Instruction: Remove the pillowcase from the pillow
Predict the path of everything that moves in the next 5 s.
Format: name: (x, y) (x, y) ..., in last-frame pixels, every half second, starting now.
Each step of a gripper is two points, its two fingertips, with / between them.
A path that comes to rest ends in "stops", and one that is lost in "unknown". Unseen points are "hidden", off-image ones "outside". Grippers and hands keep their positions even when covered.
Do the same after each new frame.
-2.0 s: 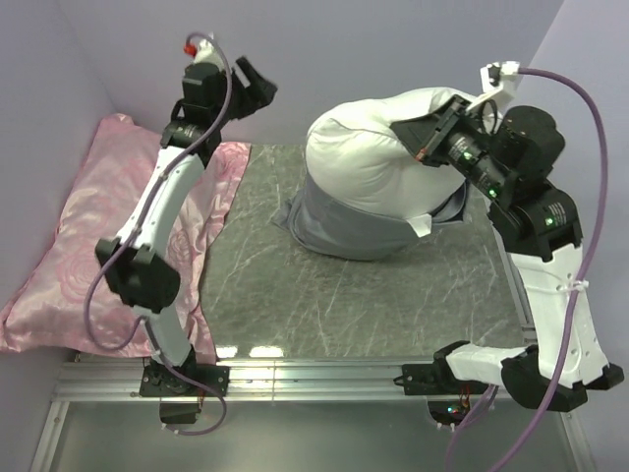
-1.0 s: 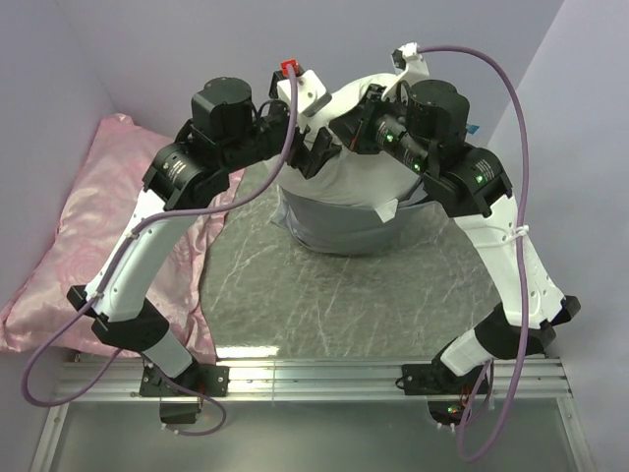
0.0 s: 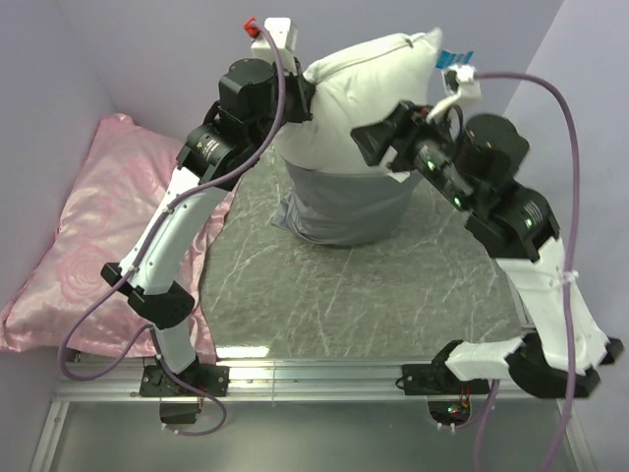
white pillow: (354, 133) (349, 122) (344, 119) (342, 118) (342, 118) (340, 119) (332, 126) (315, 139) (309, 146) (309, 149) (309, 152)
grey pillowcase: (346, 199) (352, 188) (347, 186) (344, 185) (343, 190) (340, 196) (337, 197) (332, 203) (332, 205) stops
robot's left gripper: (312, 88)/(313, 88) (302, 80)/(303, 80) (295, 71)/(296, 71) (293, 68)/(294, 68) (293, 67)/(294, 67) (292, 64)/(293, 64) (277, 95)/(278, 95) (262, 122)/(263, 122) (254, 137)/(254, 137) (252, 143)/(253, 143) (251, 150)/(252, 150)
robot's right gripper: (353, 130)/(381, 130) (297, 204)/(325, 200) (317, 197)/(317, 197) (316, 205)/(338, 204) (302, 205)/(302, 205) (303, 262)/(303, 262) (302, 220)/(324, 219) (389, 151)/(411, 161) (389, 127)/(409, 138) (388, 117)/(408, 126) (377, 135)/(386, 138)

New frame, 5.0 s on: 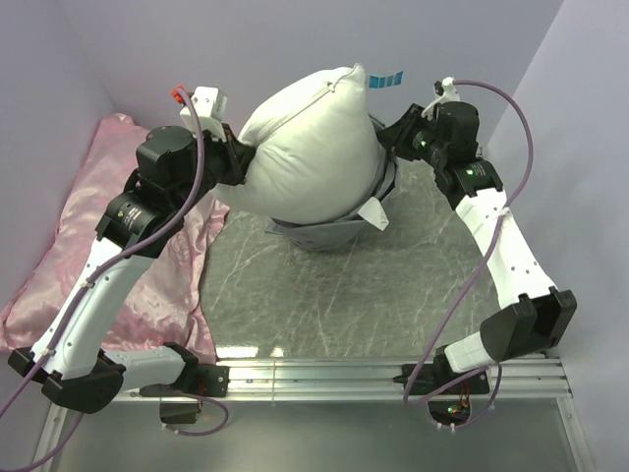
white pillow: (309, 152) (313, 165) (316, 150) (344, 152) (341, 143) (351, 145) (359, 153) (361, 152) (359, 144) (361, 133) (368, 128)
grey pillowcase: (332, 208) (334, 215) (331, 211) (321, 215) (322, 211) (322, 209) (322, 206) (320, 192) (328, 189) (339, 193) (348, 195)
robot's left gripper: (251, 150)/(252, 150) (242, 163)/(243, 163) (256, 136)/(257, 136) (309, 107)/(310, 107) (301, 91)/(302, 91) (321, 95)/(322, 95) (356, 126)/(356, 127) (368, 140)/(369, 140) (352, 154)/(360, 158) (252, 166)/(281, 159) (267, 201)/(288, 193)
robot's right gripper: (379, 135)/(384, 137) (389, 169)/(389, 169) (390, 159)/(394, 163) (386, 121)/(407, 133) (442, 84)/(468, 98) (364, 122)/(393, 129) (360, 123)/(390, 133) (359, 130)/(389, 140) (374, 138)/(375, 138) (397, 88)/(398, 89) (408, 87)/(409, 88)

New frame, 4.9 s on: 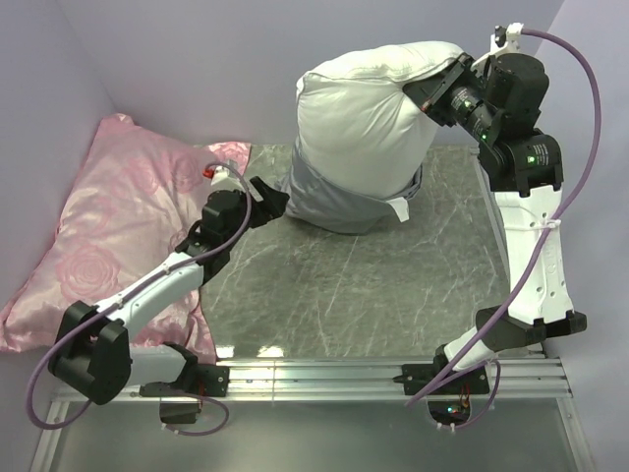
white pillow: (368, 128) (373, 127) (385, 125) (405, 123) (433, 102) (457, 87) (507, 92) (501, 120) (421, 169) (359, 198) (353, 204)
grey pillowcase: (347, 195) (352, 196) (359, 201) (369, 221) (361, 206) (342, 196) (304, 218) (300, 210) (279, 209) (254, 188) (253, 188)
robot's left gripper: (265, 204)/(288, 196) (289, 194)/(301, 188) (299, 184)/(299, 184) (298, 211)/(298, 211) (291, 194)/(291, 194) (268, 162)/(268, 162) (233, 204)/(233, 204) (237, 153)/(237, 153) (240, 187)/(240, 187) (244, 194)/(244, 194) (249, 210)/(249, 210)
robot's right gripper: (408, 87)/(409, 88) (411, 86)/(413, 88) (435, 72)/(436, 74) (489, 67)/(489, 69) (542, 44)/(542, 47) (592, 14)/(590, 17) outside (559, 6)/(558, 8) (433, 142)/(433, 143) (406, 230)/(407, 231) (404, 255)/(405, 257)

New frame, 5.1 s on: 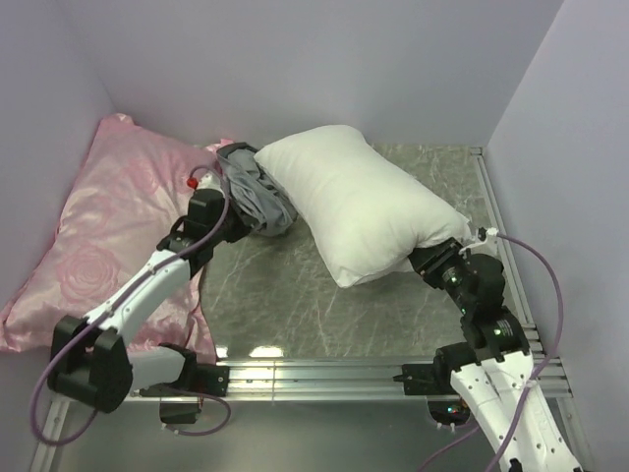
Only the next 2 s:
white pillow: (356, 204) (351, 200) (349, 220) (349, 234) (349, 234)
grey pillowcase: (255, 191) (258, 211) stops
robot's left gripper: (256, 221)/(256, 221) (247, 231)/(258, 225) (250, 236)/(271, 231) (242, 224)/(269, 220) (232, 222)/(261, 220)
robot's right gripper: (407, 250)/(414, 255) (397, 244)/(421, 257) (404, 245)/(429, 251) (394, 209)/(421, 216) (410, 201)/(441, 209)

